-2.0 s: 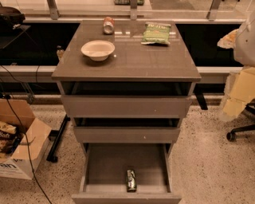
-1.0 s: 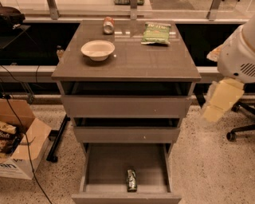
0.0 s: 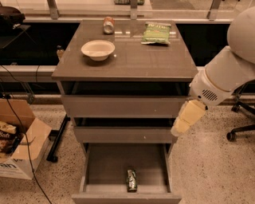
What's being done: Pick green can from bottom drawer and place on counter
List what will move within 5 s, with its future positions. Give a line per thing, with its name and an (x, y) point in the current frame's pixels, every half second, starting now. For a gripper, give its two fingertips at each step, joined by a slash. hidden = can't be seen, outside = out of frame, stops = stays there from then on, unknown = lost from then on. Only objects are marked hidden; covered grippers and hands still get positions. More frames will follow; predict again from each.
robot gripper: (174, 134)/(190, 85) (171, 135)/(189, 88) (158, 138)/(177, 100) (145, 143)/(164, 114) (139, 148)/(159, 122) (138, 154)/(158, 133) (137, 155)/(157, 137) (136, 153)/(159, 142) (133, 153)/(160, 148) (131, 155)/(159, 155) (129, 157)/(157, 162)

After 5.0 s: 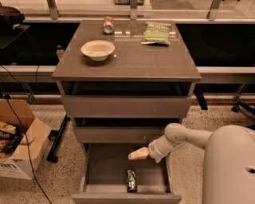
robot gripper: (129, 157)/(157, 162) (129, 158)/(157, 164) (126, 161)/(155, 168) (126, 164)/(153, 173) (125, 166)/(152, 177) (124, 168)/(150, 181) (122, 170)/(147, 184) (120, 173)/(144, 186) (123, 176)/(139, 185) (124, 178)/(136, 185) (124, 177)/(135, 185)

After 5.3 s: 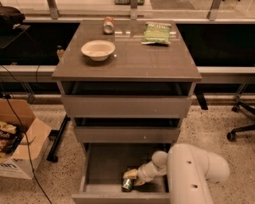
green can: (129, 180) (133, 170) (138, 161) (149, 152) (153, 144) (154, 136) (157, 123) (159, 99) (161, 74) (160, 50) (157, 39)
robot gripper: (124, 177)/(134, 185) (127, 168)/(137, 174) (132, 160)/(141, 163) (143, 153)/(151, 152) (148, 148)/(155, 141) (149, 142)/(157, 131) (151, 132)/(160, 117) (153, 107)/(162, 94) (154, 82)/(163, 71) (151, 58)/(162, 49) (148, 47)/(158, 39)

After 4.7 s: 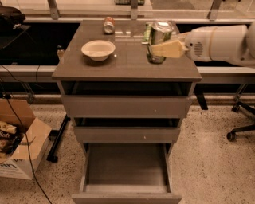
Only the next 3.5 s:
green can: (160, 42) (155, 38) (154, 38) (153, 41) (153, 49) (155, 51) (158, 53) (160, 52)
robot gripper: (150, 50)/(161, 41) (146, 45)/(157, 37) (145, 45)/(156, 38) (144, 47)/(154, 41) (144, 53)/(154, 47) (146, 55)/(157, 49) (149, 58)/(159, 51) (148, 61)/(163, 50)

